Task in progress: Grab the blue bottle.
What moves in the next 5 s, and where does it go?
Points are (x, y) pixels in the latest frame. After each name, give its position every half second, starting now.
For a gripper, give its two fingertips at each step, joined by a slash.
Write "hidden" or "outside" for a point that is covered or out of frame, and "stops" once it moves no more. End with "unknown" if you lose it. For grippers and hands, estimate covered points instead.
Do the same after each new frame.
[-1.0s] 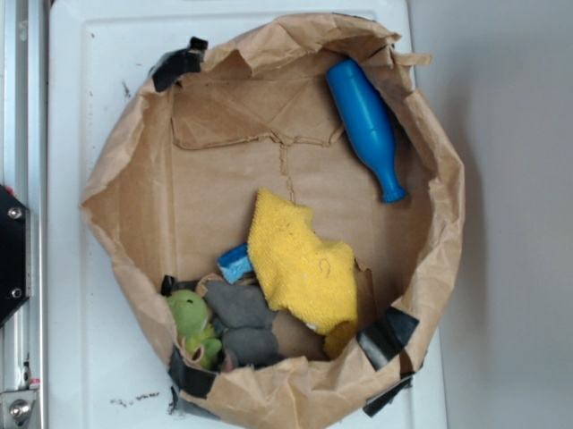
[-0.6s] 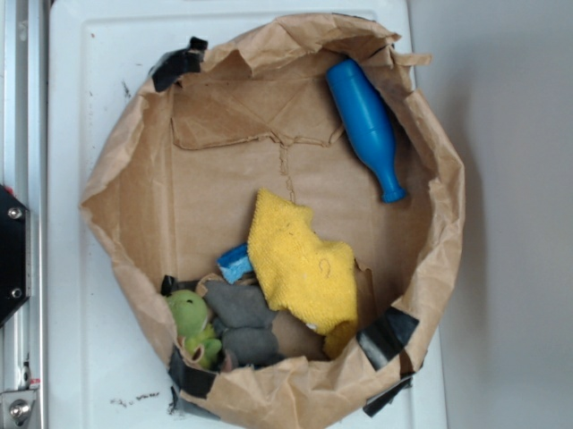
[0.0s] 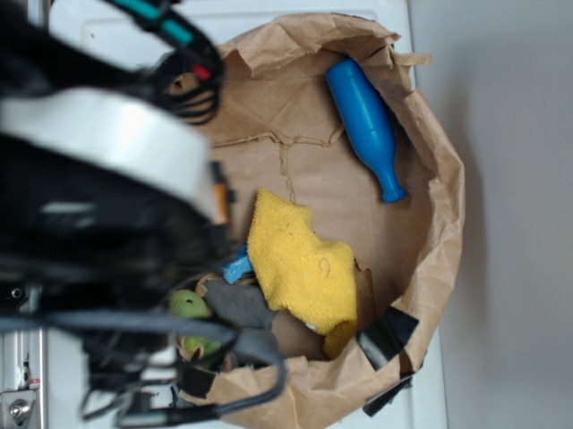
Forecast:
robot's right gripper: (137, 204)/(136, 333) (276, 160)/(244, 268) (285, 124)/(257, 231) (285, 123)/(257, 229) (302, 117)/(276, 211) (307, 110)/(278, 197) (342, 105)/(307, 184) (348, 115)/(302, 187) (338, 116)/(292, 185) stops

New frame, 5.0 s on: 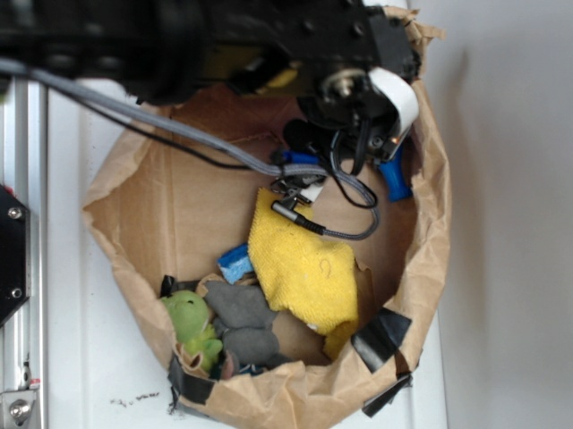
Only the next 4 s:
blue plastic bottle: (375, 128) (373, 132) (372, 133) (370, 135) (368, 136) (363, 140) (359, 140) (354, 140) (331, 139)
robot's right gripper: (340, 116)/(295, 184) (347, 125)/(301, 188) (345, 123)/(297, 183) (363, 106)/(321, 170) (380, 103)/(338, 168) (385, 114)/(342, 175) (383, 121)/(341, 175) (379, 126)/(342, 172) (344, 117)/(308, 162)

